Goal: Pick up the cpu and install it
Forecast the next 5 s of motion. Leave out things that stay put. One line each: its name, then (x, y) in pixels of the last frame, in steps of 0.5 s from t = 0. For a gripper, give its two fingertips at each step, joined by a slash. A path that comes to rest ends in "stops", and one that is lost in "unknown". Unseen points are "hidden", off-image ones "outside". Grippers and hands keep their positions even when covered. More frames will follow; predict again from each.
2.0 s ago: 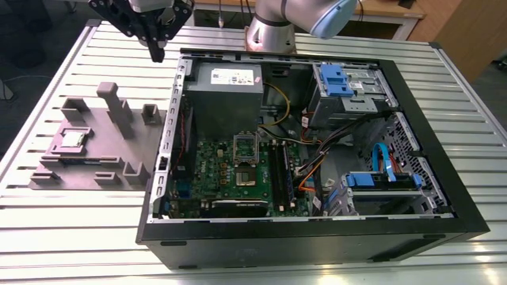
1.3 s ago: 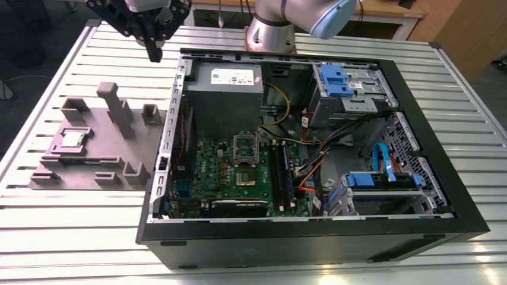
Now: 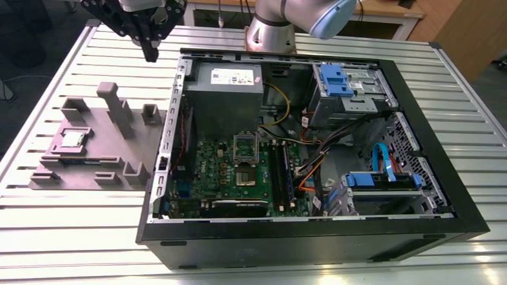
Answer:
gripper: (153, 60)/(153, 60) (152, 60)/(151, 60) (150, 60)/(150, 60) (148, 60)/(148, 60) (147, 60)/(147, 60) (145, 60)/(144, 60) (140, 60)/(140, 60) stops

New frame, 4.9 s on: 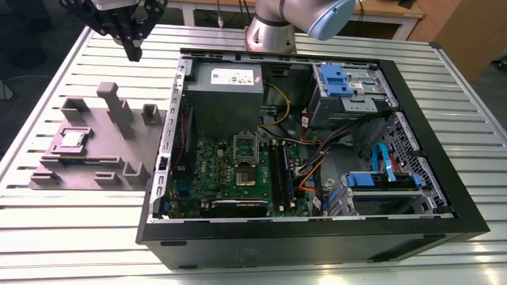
gripper: (136, 60)/(136, 60) (135, 60)/(135, 60) (134, 60)/(134, 60) (134, 60)/(134, 60) (134, 60)/(133, 60) (130, 60)/(129, 60) (125, 60)/(125, 60) (121, 60)/(120, 60) (115, 59)/(115, 59) (108, 59)/(108, 59) (102, 59)/(101, 59)

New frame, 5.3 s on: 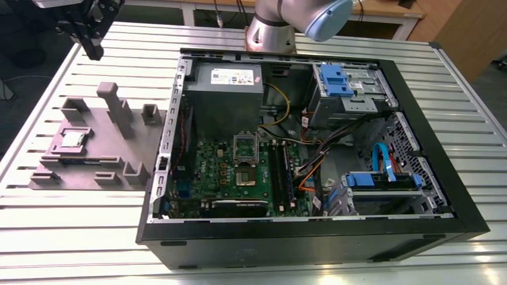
gripper: (98, 59)/(97, 59) (91, 59)/(91, 59) (87, 59)/(86, 59) (86, 59)/(85, 59) (85, 59)/(85, 59) (83, 59)/(83, 59) (80, 59)/(80, 59) stops

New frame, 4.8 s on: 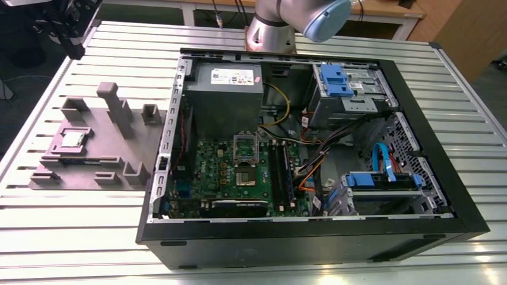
gripper: (78, 59)/(77, 59) (77, 59)/(76, 58) (72, 58)/(72, 58) (67, 58)/(67, 58) (62, 58)/(61, 58) (57, 58)/(56, 58) (55, 59)/(54, 59) (52, 60)/(52, 60) (47, 60)/(46, 60) (41, 60)/(40, 60) (35, 60)/(35, 60)

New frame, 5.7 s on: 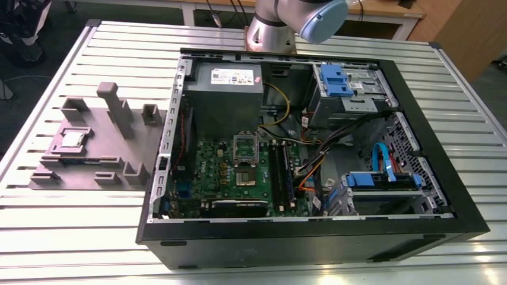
gripper: (34, 60)/(33, 60) (33, 60)/(33, 60) (31, 60)/(30, 60) (28, 60)/(27, 60) (24, 60)/(23, 60) (19, 60)/(19, 59) (15, 59)/(14, 59) (12, 59)/(11, 59) (9, 59)/(8, 59) stops

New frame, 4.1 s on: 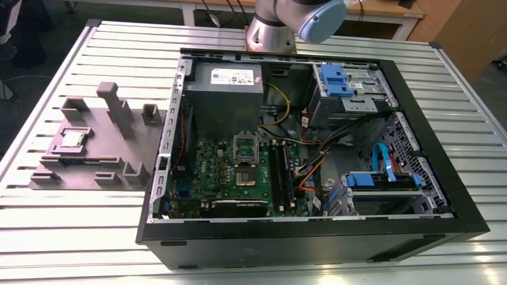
gripper: (9, 59)/(8, 59) (6, 59)/(5, 59) (5, 59)/(5, 59) (5, 59)/(5, 59) (10, 60)/outside (9, 60)/outside (9, 60)/outside (15, 60)/outside stops

